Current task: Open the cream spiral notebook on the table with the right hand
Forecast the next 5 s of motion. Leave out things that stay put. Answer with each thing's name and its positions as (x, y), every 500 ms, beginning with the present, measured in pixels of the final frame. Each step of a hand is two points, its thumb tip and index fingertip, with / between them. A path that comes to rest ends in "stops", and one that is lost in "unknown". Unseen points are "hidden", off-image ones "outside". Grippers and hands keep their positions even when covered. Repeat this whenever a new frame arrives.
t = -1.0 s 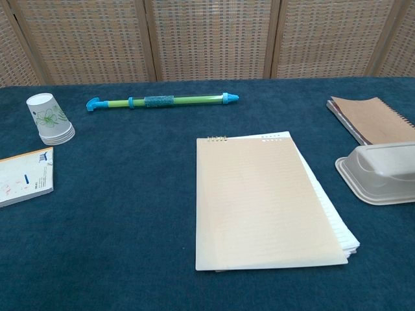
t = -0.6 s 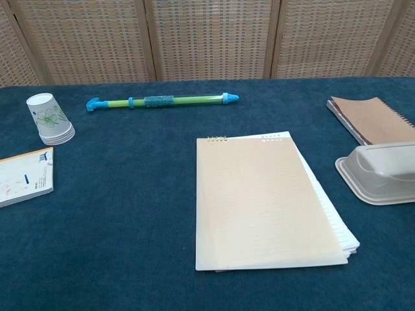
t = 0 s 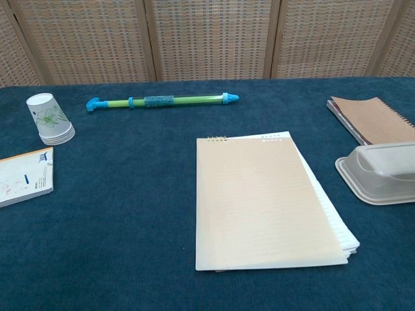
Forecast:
cream spiral notebook: (264, 203) (264, 203) (264, 203) (264, 203) (264, 203) (264, 203) (264, 203) (262, 202) (261, 198) (259, 191) (260, 189)
right robot hand: outside (403, 213)/(392, 121) (350, 251)/(315, 169) (329, 268)/(293, 191) (318, 274)/(284, 199) (311, 273)/(280, 201) (305, 268)/(278, 200) (298, 264)/(273, 200) (294, 255)/(269, 199) (292, 235)/(266, 194) (297, 203)/(277, 183)

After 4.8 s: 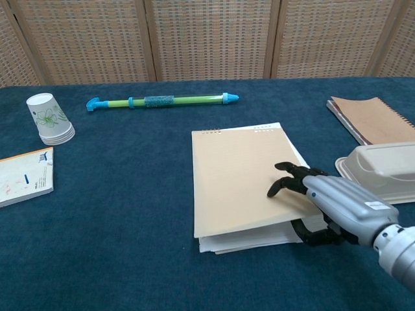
cream spiral notebook: (258, 188) (263, 190) (283, 216) (302, 241) (313, 252) (311, 231) (303, 198) (295, 191) (294, 183) (291, 197) (290, 202)
right robot hand: (292, 219)/(268, 196) (304, 179)/(289, 165) (335, 202)/(314, 187) (367, 229)/(339, 216) (377, 229)/(349, 214) (349, 159)/(328, 140) (313, 78)/(299, 62) (277, 66)/(265, 53) (275, 43)/(267, 32) (270, 80)/(259, 42) (276, 95)/(262, 40)

